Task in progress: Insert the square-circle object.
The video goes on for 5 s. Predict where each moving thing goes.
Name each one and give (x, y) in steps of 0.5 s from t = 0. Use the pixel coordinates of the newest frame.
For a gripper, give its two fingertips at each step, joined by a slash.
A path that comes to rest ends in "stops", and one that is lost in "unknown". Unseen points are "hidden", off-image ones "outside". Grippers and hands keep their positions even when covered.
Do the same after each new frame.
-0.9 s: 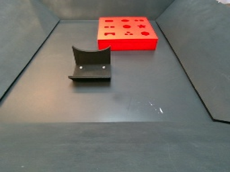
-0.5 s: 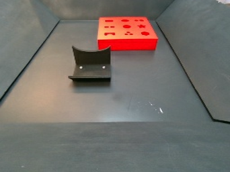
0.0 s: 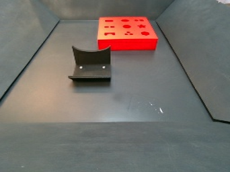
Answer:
blue two-pronged peg: hidden hidden (128, 2) (132, 1) (135, 1) (138, 4) (141, 8) (141, 9) stops

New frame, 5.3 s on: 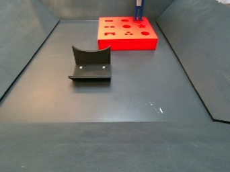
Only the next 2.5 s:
blue two-pronged peg: (139, 9) (138, 9) (140, 10) (142, 12) (141, 15) (139, 17)
robot gripper: (139, 5)/(139, 4) (138, 6)/(139, 4) (140, 6)/(140, 5) (142, 10)/(142, 8) (140, 15)/(141, 13) (138, 18)/(139, 16)

